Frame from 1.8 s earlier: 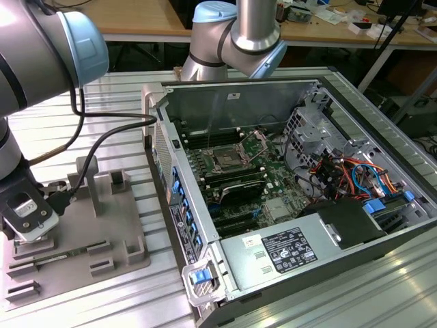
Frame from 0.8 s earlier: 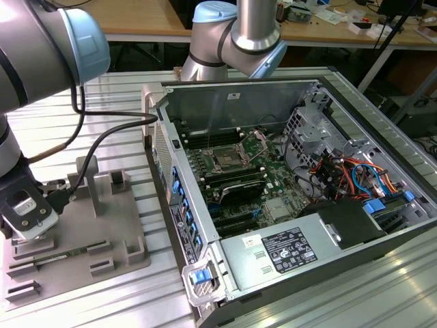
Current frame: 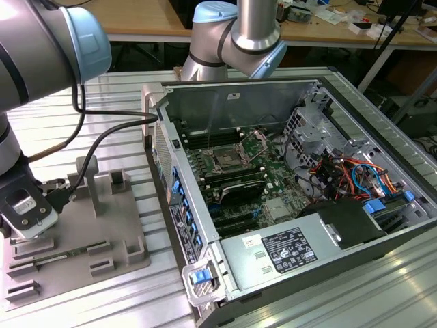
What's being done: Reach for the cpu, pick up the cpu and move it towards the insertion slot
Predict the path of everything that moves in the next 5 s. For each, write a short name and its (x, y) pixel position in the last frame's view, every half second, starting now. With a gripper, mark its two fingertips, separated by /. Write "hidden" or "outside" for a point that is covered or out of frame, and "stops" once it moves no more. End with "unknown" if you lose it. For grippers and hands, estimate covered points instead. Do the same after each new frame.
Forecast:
square cpu chip: (27, 228) (26, 228) (25, 228) (24, 227) (23, 227) (22, 226) (20, 226) (19, 225) (18, 225) stops
gripper: (47, 225)/(14, 232) (46, 224)/(13, 232) (45, 224)/(12, 231) (44, 224)/(11, 231) (43, 223)/(10, 230) (42, 223)/(9, 230) (41, 223)/(7, 229) (40, 222)/(6, 229) (39, 222)/(4, 229) stops

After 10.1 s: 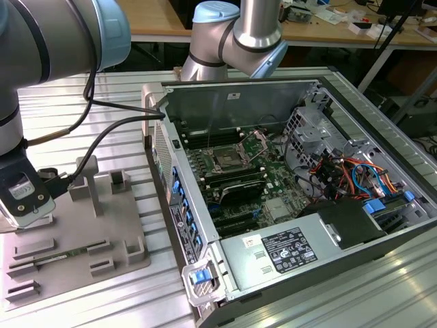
square cpu chip: (7, 219) (7, 218) (7, 218) (7, 217) (7, 217) (6, 217) (5, 215) (4, 213) (2, 211) stops
gripper: (27, 217)/outside (27, 217)/outside (26, 217)/outside (26, 217)/outside (26, 217)/outside (25, 216)/outside (25, 215)/outside (24, 213)/outside (22, 212)/outside stops

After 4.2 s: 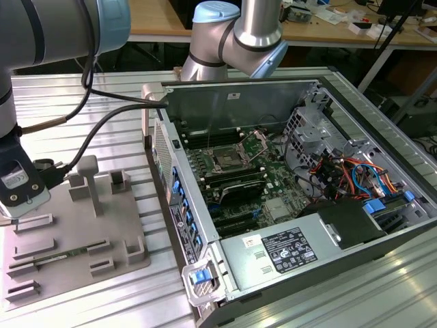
gripper: (22, 212)/outside (21, 210)/outside (20, 209)/outside (20, 208)/outside (19, 207)/outside (18, 206)/outside (17, 205)/outside (16, 203)/outside (15, 202)/outside (14, 201)/outside (12, 198)/outside

